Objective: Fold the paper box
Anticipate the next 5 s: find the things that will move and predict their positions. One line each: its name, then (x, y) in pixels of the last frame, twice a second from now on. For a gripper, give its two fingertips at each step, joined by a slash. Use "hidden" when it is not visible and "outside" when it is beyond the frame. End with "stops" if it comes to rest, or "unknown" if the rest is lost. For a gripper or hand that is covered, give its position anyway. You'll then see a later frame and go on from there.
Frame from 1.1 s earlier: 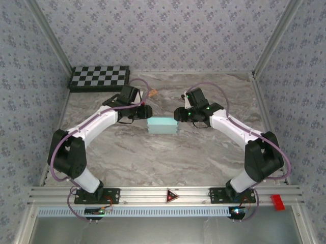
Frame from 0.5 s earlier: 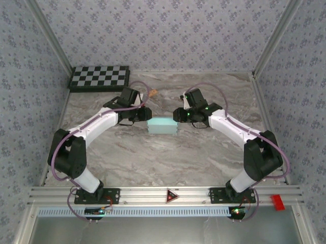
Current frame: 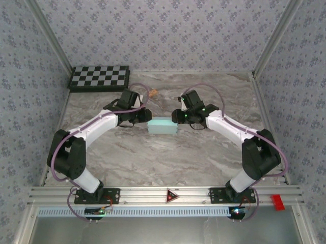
robot's left gripper: (146, 118)/(150, 117) (146, 119)/(149, 118) (145, 119)/(149, 119) (143, 119)/(148, 119) (141, 121)/(147, 120) (141, 121)/(147, 120) (141, 121)/(148, 121) (141, 120)/(147, 120) (142, 112)/(152, 114) (151, 110)/(158, 120) (158, 112)/(159, 124)
robot's right gripper: (174, 118)/(179, 118) (174, 119)/(178, 119) (174, 119)/(178, 119) (175, 119)/(181, 119) (175, 121)/(181, 121) (175, 122)/(180, 121) (175, 121)/(181, 121) (175, 121)/(180, 120) (179, 120)/(186, 119) (191, 124)/(198, 124) (194, 126)/(201, 126)

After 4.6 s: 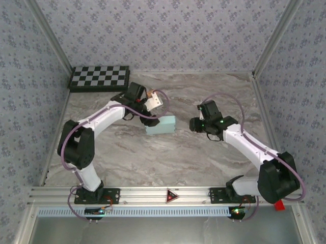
light blue paper box: (160, 125) (161, 125) (161, 125) (165, 124) (168, 124) stops
robot's left gripper: (152, 110)/(158, 121) (158, 113)/(159, 125) (160, 118)/(161, 125) (164, 119)/(165, 126) (167, 120)/(168, 127) (167, 123)/(169, 132) (167, 123)/(170, 138) (155, 111)/(164, 125) (110, 106)/(127, 110) (85, 119)/(105, 118) (90, 122)/(109, 121)
robot's right gripper: (192, 125)/(199, 125) (194, 126)/(201, 126) (194, 125)/(201, 126) (196, 126)/(203, 126) (200, 127)/(207, 128) (201, 128)/(208, 129) (202, 128)/(209, 130) (206, 129)/(213, 130) (222, 128)/(229, 130) (232, 125)/(241, 129) (229, 120)/(239, 123)

